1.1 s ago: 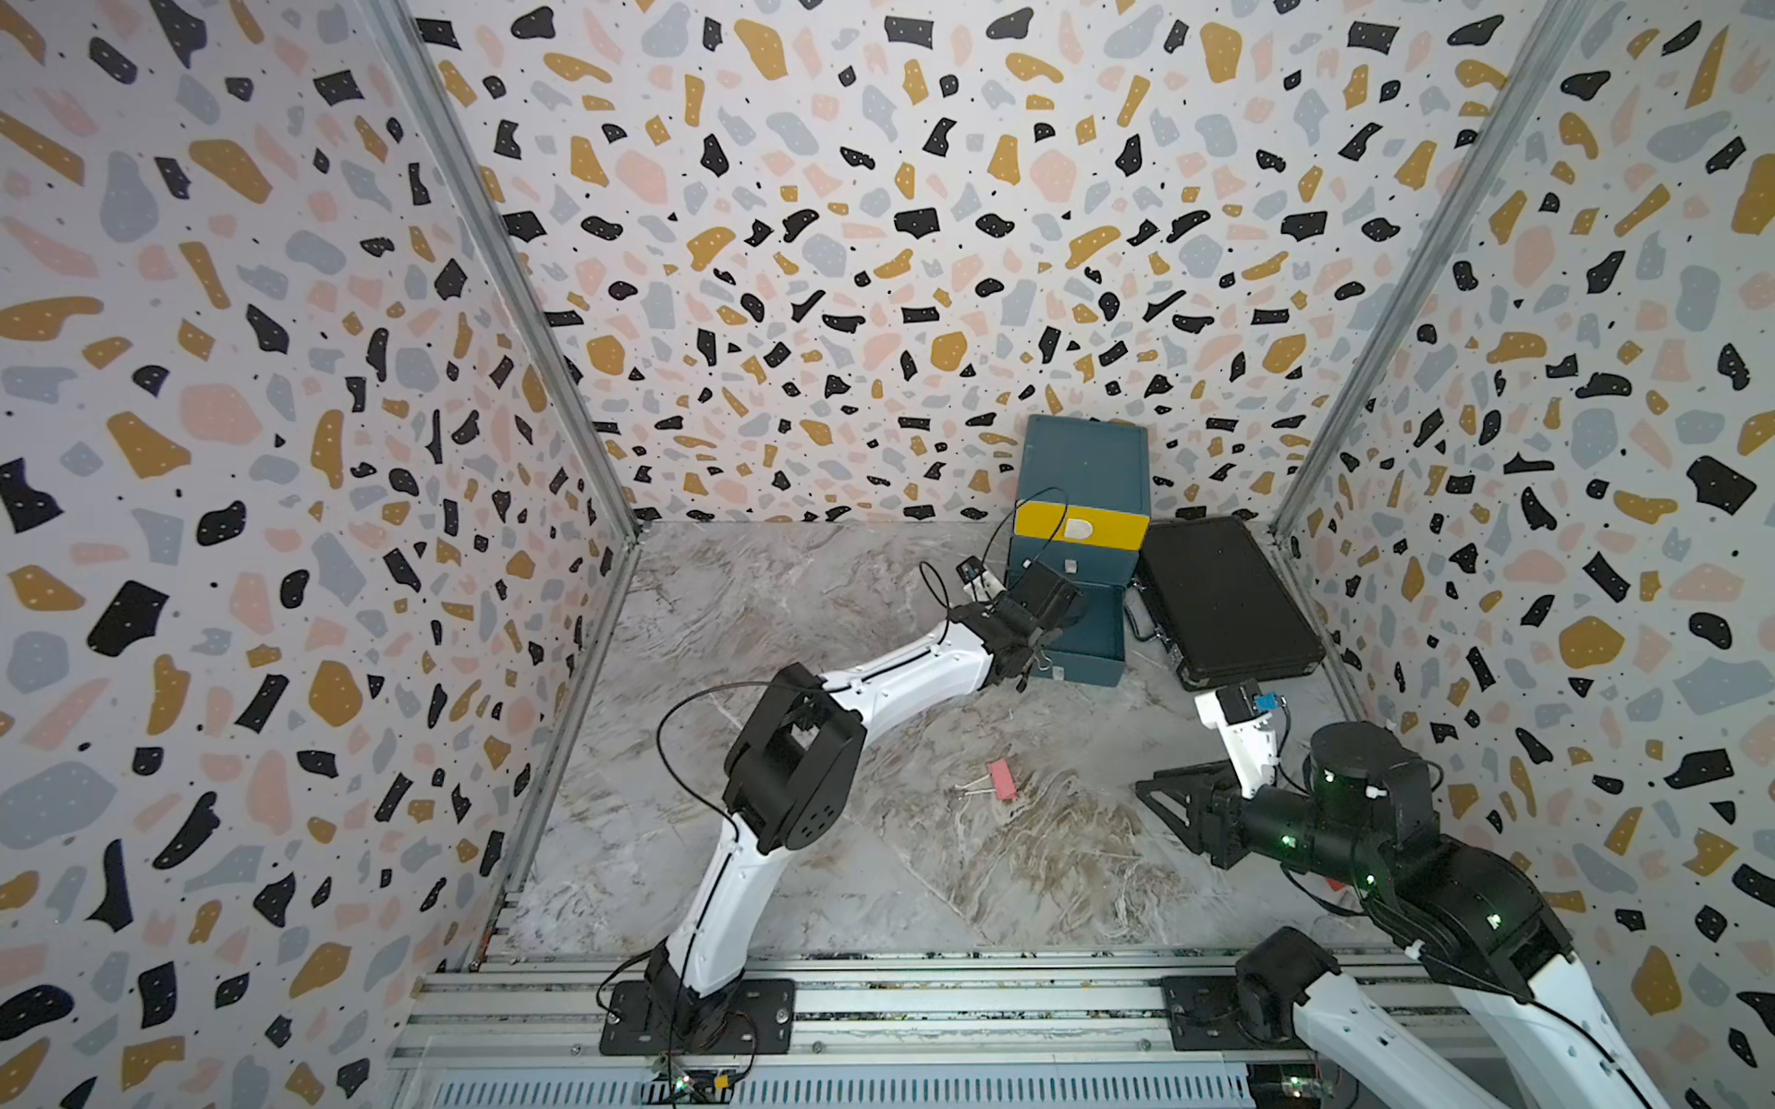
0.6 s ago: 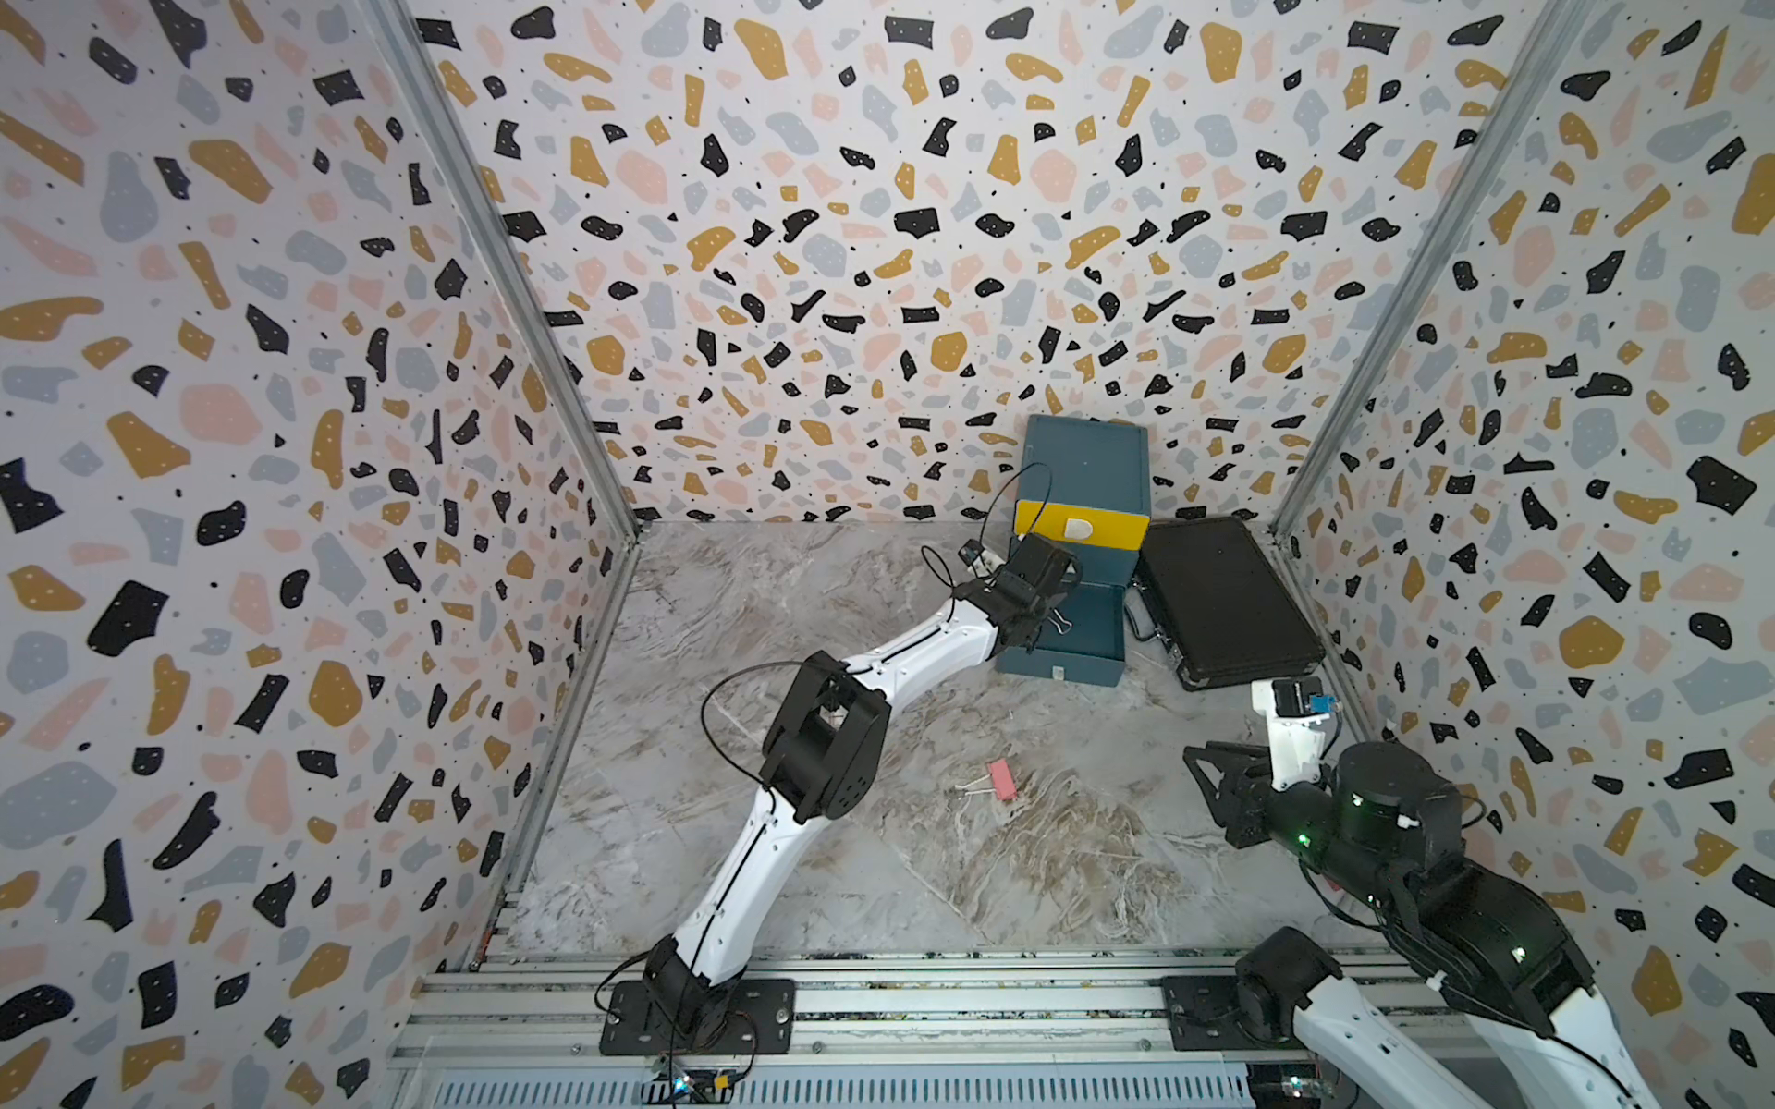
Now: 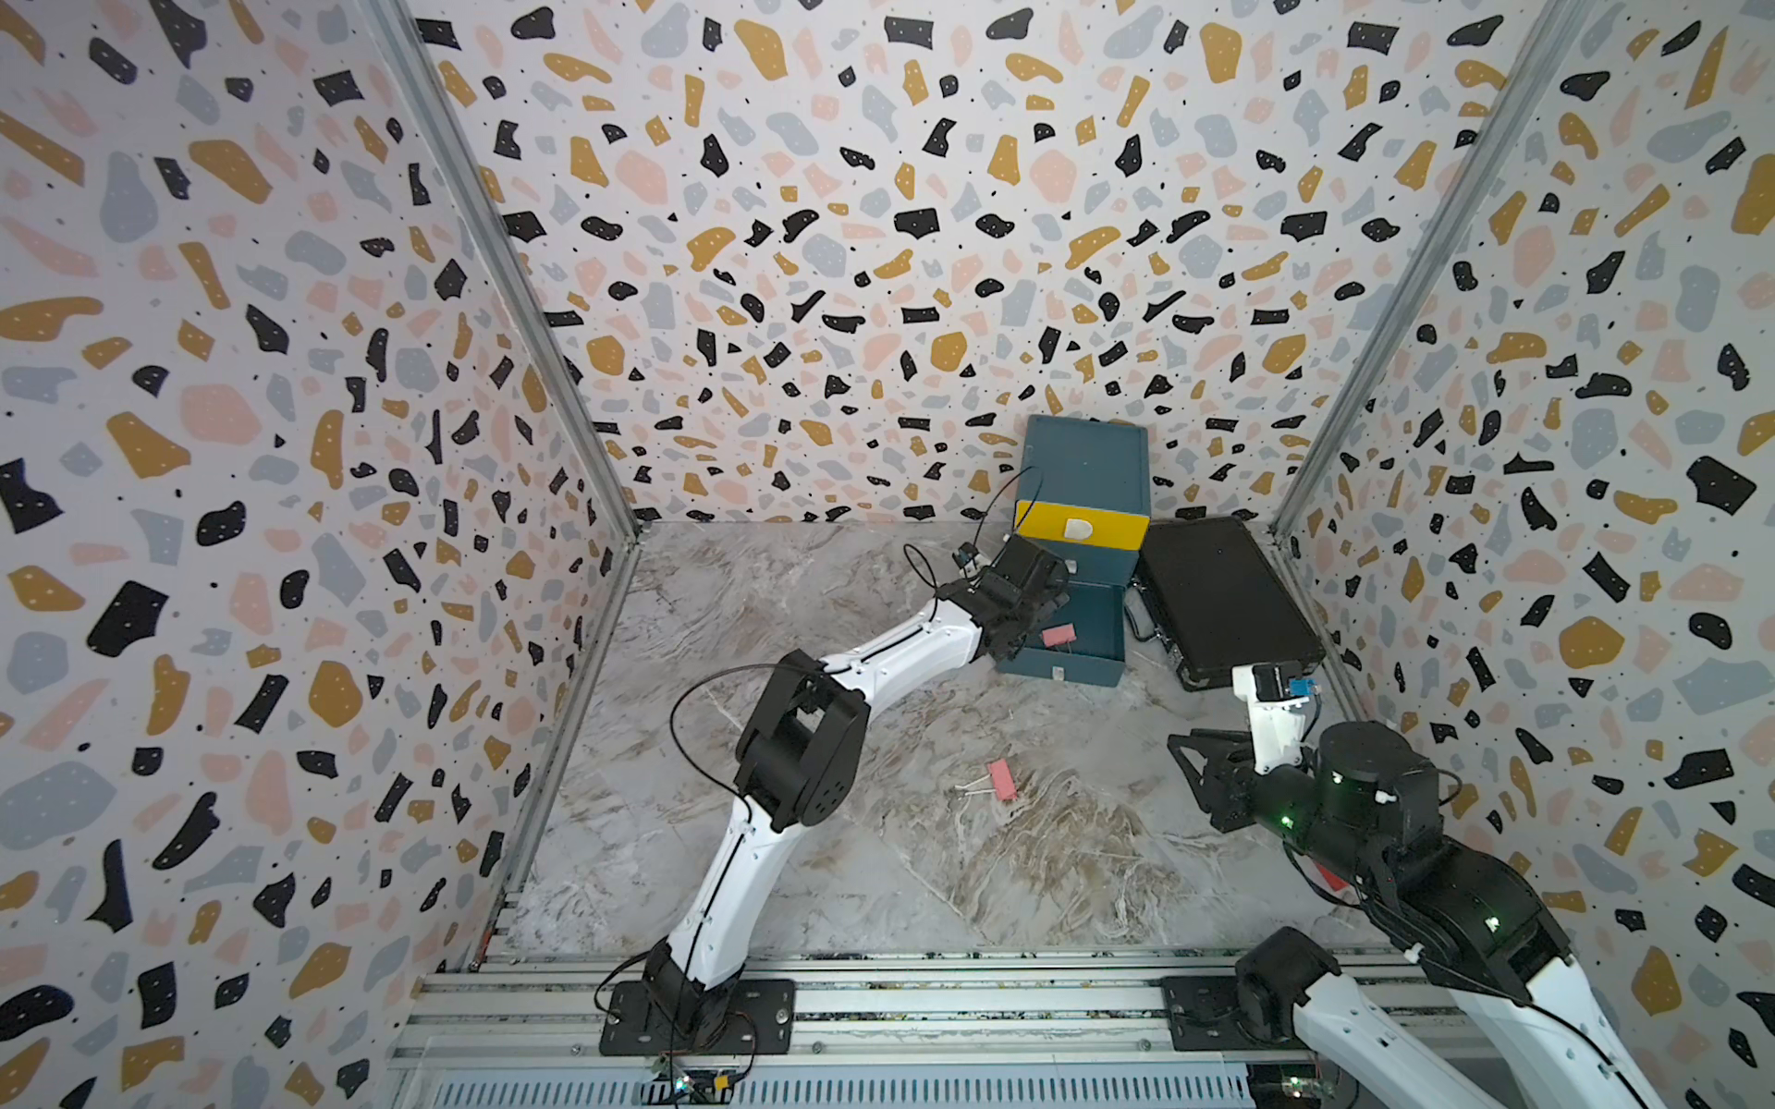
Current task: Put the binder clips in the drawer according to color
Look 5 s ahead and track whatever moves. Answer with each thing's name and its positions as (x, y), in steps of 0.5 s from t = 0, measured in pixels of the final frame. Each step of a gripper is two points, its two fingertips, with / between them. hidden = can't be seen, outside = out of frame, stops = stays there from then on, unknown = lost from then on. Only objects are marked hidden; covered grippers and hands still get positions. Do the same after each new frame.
pink binder clip: (1001, 782) (1001, 782) (1001, 782) hidden hidden hidden hidden hidden (1062, 617) stops
left gripper: (1048, 610)/(1068, 593) (1023, 684)/(1041, 665) (996, 789)/(1015, 772) (987, 812)/(1018, 801) (1009, 771)/(1038, 756) (1030, 729)/(1058, 711) (1052, 634)/(1069, 616) (1049, 599)/(1061, 579) (1038, 599)/(1053, 573) (956, 620)/(973, 592) (866, 765)/(884, 732)
right gripper: (1168, 746)/(1187, 732) (1156, 765)/(1177, 754) (1149, 788)/(1169, 777) (1145, 796)/(1168, 785) (1145, 797)/(1166, 786) (1145, 798)/(1165, 787) (1154, 788)/(1173, 777) (1163, 772)/(1179, 755) (1126, 775)/(1132, 741) (1089, 721)/(1108, 708) (1071, 699)/(1087, 686)

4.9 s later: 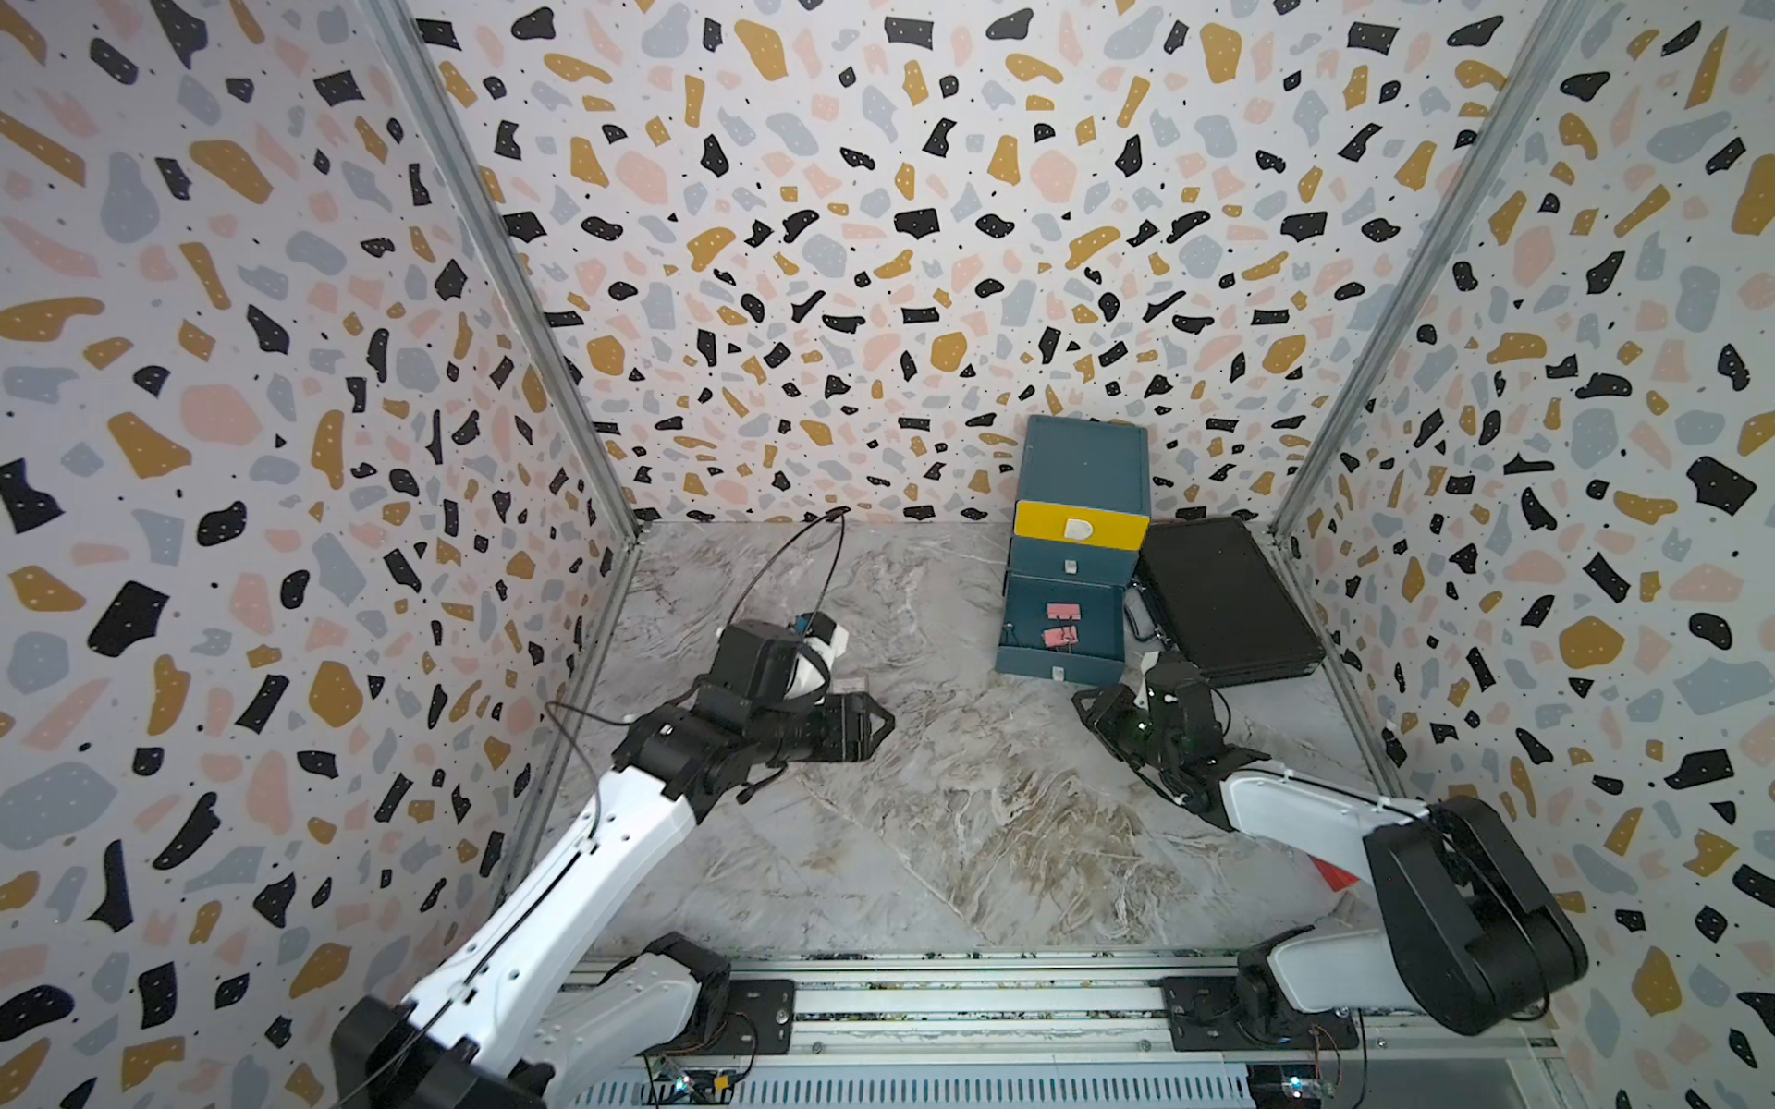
teal drawer: (1062, 638) (1062, 635) (1062, 633) (1062, 622) (1064, 591) (1067, 573) stops
left gripper: (876, 751)/(893, 721) (824, 821)/(849, 779) (824, 821)/(849, 777) (824, 821)/(849, 776) (826, 819)/(851, 776) (828, 816)/(853, 778) (820, 796)/(818, 768) (804, 764)/(758, 749) (788, 733)/(697, 730) (785, 718)/(685, 720) (785, 707)/(685, 713)
right gripper: (1073, 701)/(1090, 688) (1059, 690)/(1076, 679) (1056, 678)/(1072, 667) (1054, 663)/(1071, 654) (1058, 623)/(1074, 615) (1061, 603)/(1078, 593) (1085, 627)/(1119, 618) (1122, 668)/(1185, 663) (1160, 710)/(1251, 709) (1166, 709)/(1265, 709) (1165, 699)/(1265, 699)

